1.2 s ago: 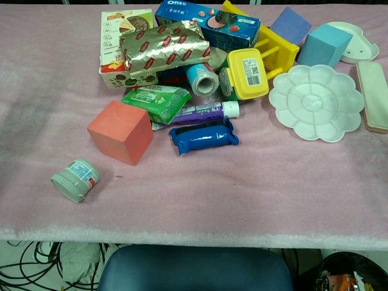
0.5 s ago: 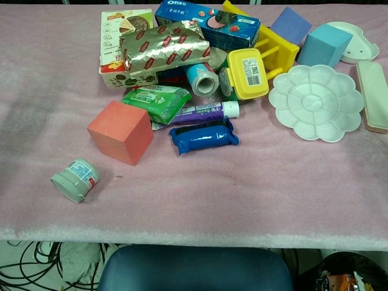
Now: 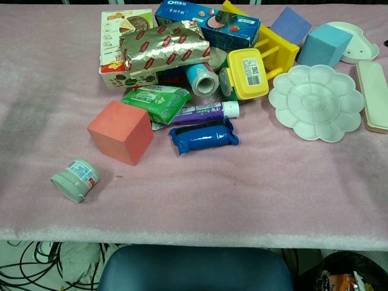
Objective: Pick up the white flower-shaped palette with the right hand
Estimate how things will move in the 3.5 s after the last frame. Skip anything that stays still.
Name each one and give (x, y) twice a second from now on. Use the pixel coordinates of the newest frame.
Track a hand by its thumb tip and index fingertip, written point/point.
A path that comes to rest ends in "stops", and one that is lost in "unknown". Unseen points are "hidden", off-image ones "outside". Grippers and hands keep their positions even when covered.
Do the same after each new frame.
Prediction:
white flower-shaped palette: (316, 103) (316, 103) (316, 103) (315, 103) (300, 91) (291, 81) (304, 57) (315, 24)
green container with yellow lid: (243, 75) (243, 75) (243, 75) (243, 75) (241, 75) (238, 75) (240, 78) (244, 83)
yellow plastic peg rack: (262, 40) (262, 40) (262, 40) (262, 40) (256, 37) (251, 34) stops
right robot hand: (387, 122)/(384, 44) (355, 133)/(334, 56) (357, 136)/(338, 69) (346, 130)/(331, 70) (323, 114)/(312, 70) (309, 93)/(303, 71) (329, 50)/(323, 40) (361, 6)/(349, 0)

